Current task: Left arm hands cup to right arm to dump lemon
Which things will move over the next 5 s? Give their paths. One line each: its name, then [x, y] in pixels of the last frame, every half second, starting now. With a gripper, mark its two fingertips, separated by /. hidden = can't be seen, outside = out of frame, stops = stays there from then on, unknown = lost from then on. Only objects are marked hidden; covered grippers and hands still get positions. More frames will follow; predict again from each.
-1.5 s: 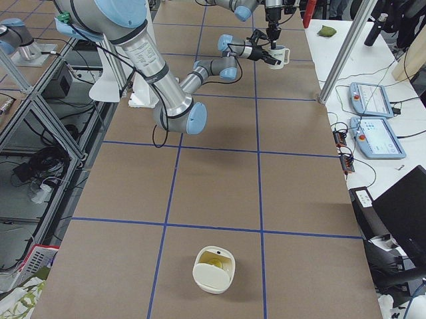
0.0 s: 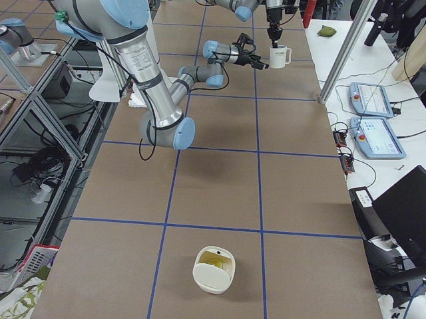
white mug: [280, 57] [281, 54] [283, 50] [276, 45] [257, 38] [245, 36] [241, 37] stops
robot's left gripper: [275, 50]/[275, 50] [278, 48]/[278, 48] [279, 43]/[279, 43] [267, 35]/[267, 35] [252, 30]/[252, 30] [243, 29]/[243, 29] [240, 29]/[240, 29] [241, 26]/[240, 30] [248, 5]/[245, 12] outside outside
robot's right gripper: [261, 59]/[269, 67] [263, 60]/[271, 67] [266, 63]/[274, 72] [273, 76]/[281, 86] [281, 86]/[288, 98] [285, 94]/[291, 109] [287, 104]/[294, 118] [287, 105]/[294, 121] [286, 124]/[294, 141] [273, 159]/[279, 178] [237, 196]/[241, 218]

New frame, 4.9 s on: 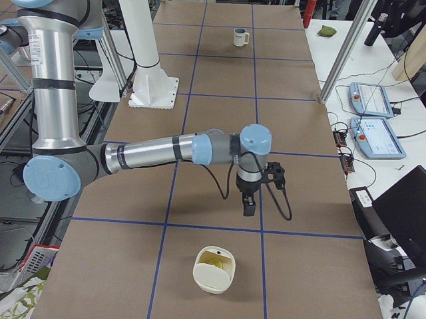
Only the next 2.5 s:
robot's right gripper: [244, 191]/[248, 213] [220, 202]/[221, 225] [220, 202]/[222, 225] [221, 204]/[223, 227] stops

